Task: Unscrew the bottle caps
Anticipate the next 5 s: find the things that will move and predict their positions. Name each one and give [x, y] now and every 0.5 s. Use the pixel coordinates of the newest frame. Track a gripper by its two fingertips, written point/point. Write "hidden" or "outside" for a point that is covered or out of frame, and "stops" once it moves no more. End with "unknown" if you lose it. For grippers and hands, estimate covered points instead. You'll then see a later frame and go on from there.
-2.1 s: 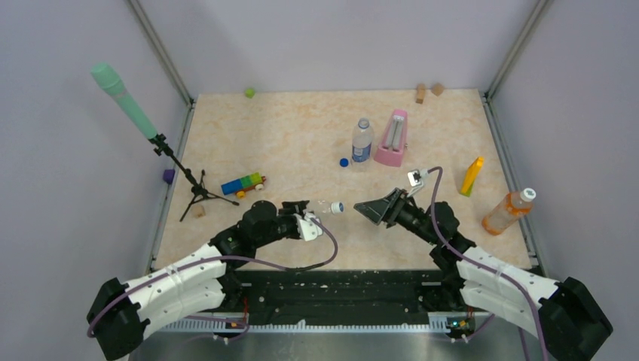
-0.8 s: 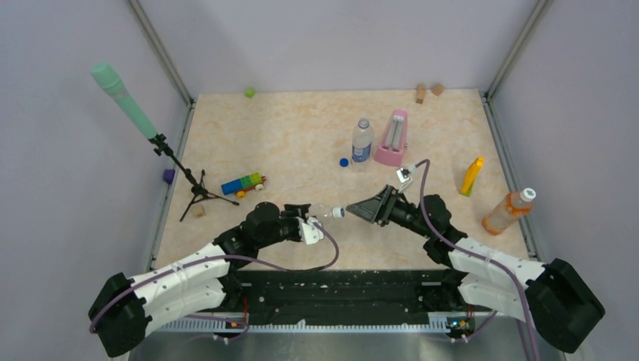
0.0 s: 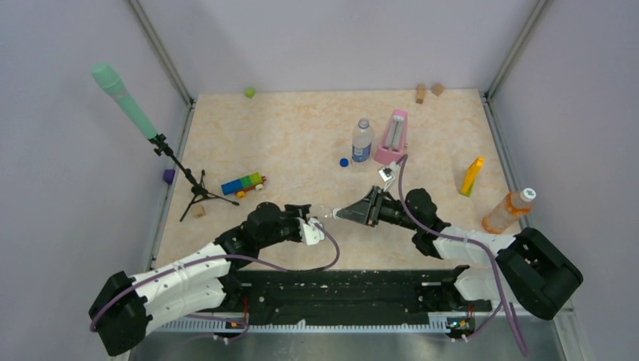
robot's left gripper: [311, 207]/[315, 223] [311, 209]/[315, 226] [314, 215]/[317, 232] [314, 207]/[317, 224] [313, 200]/[318, 217] [315, 203]/[320, 220] [315, 206]/[320, 222] [316, 206]/[321, 222] [317, 205]/[323, 222] [320, 207]/[325, 224] [322, 217]/[325, 234]
robot's right gripper: [337, 212]/[339, 213] [336, 216]/[338, 213] [337, 220]/[337, 214] [344, 215]/[350, 202] [356, 203]/[362, 200] [350, 202]/[355, 200] [334, 196]/[339, 193] [332, 198]/[337, 195] [334, 199]/[338, 197] [335, 204]/[339, 199] [327, 224]/[327, 213]

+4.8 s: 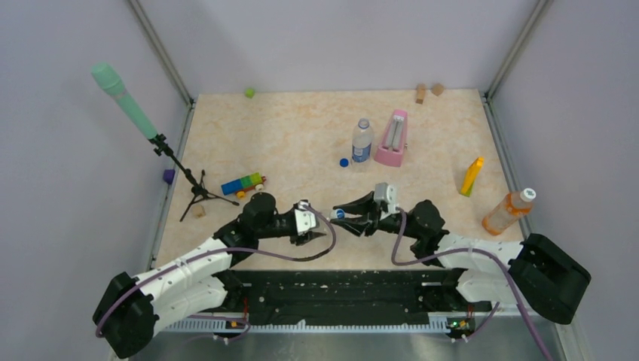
robot's left gripper: [323, 215]/[326, 233] [322, 217]/[324, 234] [316, 205]/[321, 222] [314, 205]/[319, 221] [313, 208]/[318, 224] stops
robot's right gripper: [330, 218]/[332, 209] [329, 225]/[329, 214] [336, 213]/[343, 192] [336, 199]/[343, 195] [330, 201]/[336, 200] [329, 206]/[335, 205] [332, 209]/[337, 206] [335, 208]/[339, 204] [335, 212]/[343, 204] [337, 213]/[343, 207] [338, 211]/[340, 209]

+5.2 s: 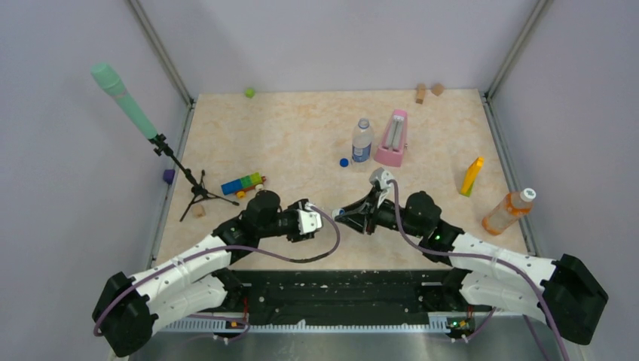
robot's right gripper: [337, 216]/[339, 211] [334, 227]/[334, 219] [339, 221]/[345, 200] [341, 200]/[349, 194] [337, 204]/[342, 202] [338, 207]/[340, 206] [334, 213]/[336, 208] [337, 218]/[337, 211] [343, 209]/[354, 191] [336, 203]/[342, 201] [332, 204]/[339, 202]

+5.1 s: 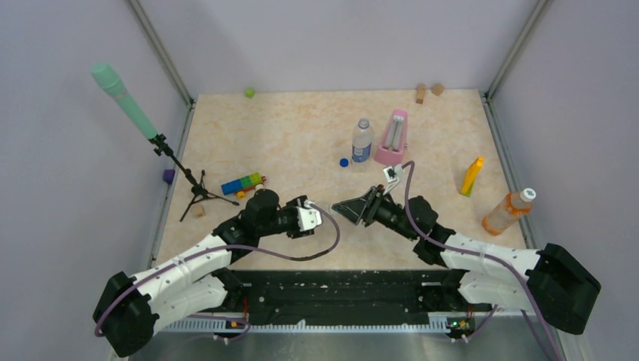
clear plastic bottle with blue-and-white cap: [313, 210] [313, 210] [314, 211] [314, 213] [312, 206] [310, 201] stops
robot's left gripper: [314, 207]/[318, 224] [314, 207]/[318, 224] [314, 207]/[318, 224] [316, 208]/[319, 225] [313, 200]/[318, 216] [312, 193]/[319, 209] [313, 195]/[320, 211] [313, 195]/[320, 211] [309, 195]/[316, 211] stops
robot's right gripper: [333, 205]/[339, 203] [333, 209]/[337, 207] [334, 212]/[337, 208] [333, 224]/[340, 205] [338, 213]/[349, 202] [352, 201]/[362, 202] [356, 202]/[364, 206] [350, 195]/[360, 199] [337, 189]/[347, 193] [329, 190]/[335, 193] [329, 190]/[335, 192]

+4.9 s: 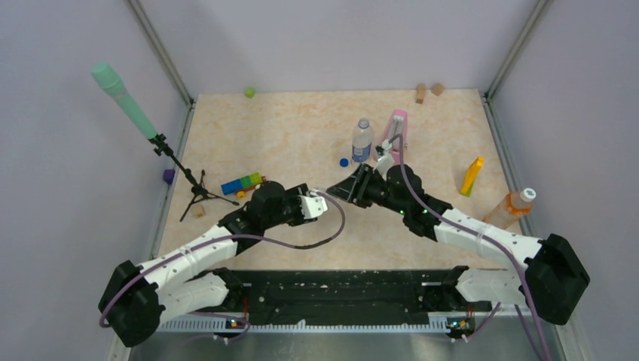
robot's left gripper: [308, 193]/[313, 209] [309, 196]/[313, 212] [310, 200]/[314, 217] [320, 202]/[321, 219] [319, 200]/[320, 217] [312, 189]/[316, 206] [312, 188]/[316, 204] [312, 189]/[316, 206] [314, 194]/[317, 210] [320, 204]/[321, 221] [317, 196]/[318, 214]
robot's right gripper: [328, 190]/[335, 192] [329, 194]/[335, 195] [330, 200]/[334, 197] [337, 204]/[338, 195] [342, 208]/[348, 188] [343, 186]/[352, 181] [332, 181]/[340, 184] [332, 185]/[337, 185] [331, 193]/[336, 189] [334, 206]/[336, 197] [334, 209]/[340, 191]

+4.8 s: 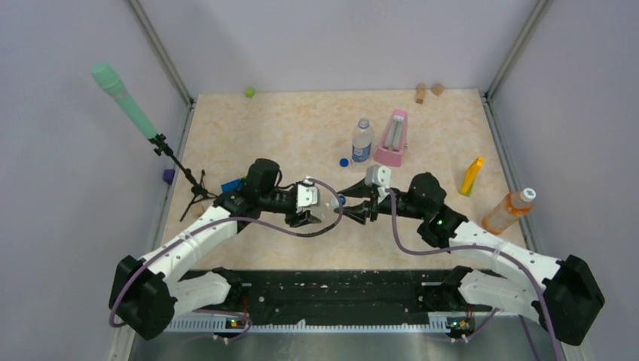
clear plastic bottle with blue-and-white cap: [321, 206] [318, 201] [315, 196] [313, 193] [315, 197] [317, 202] [316, 200] [315, 196] [315, 197] [315, 204] [316, 214]
robot's left gripper: [320, 203]/[320, 220] [315, 191]/[317, 208] [312, 187]/[315, 204] [312, 187]/[315, 204] [313, 192]/[316, 209] [317, 199]/[318, 216] [314, 194]/[316, 211] [313, 189]/[316, 206] [311, 188]/[314, 205] [315, 199]/[317, 216] [316, 211]/[315, 227]
robot's right gripper: [334, 209]/[337, 194] [337, 193]/[346, 181] [333, 182]/[341, 182] [331, 184]/[336, 184] [331, 191]/[336, 188] [331, 202]/[335, 192] [340, 193]/[349, 181] [334, 187]/[341, 186] [330, 184]/[333, 183] [329, 199]/[331, 192] [334, 215]/[333, 206]

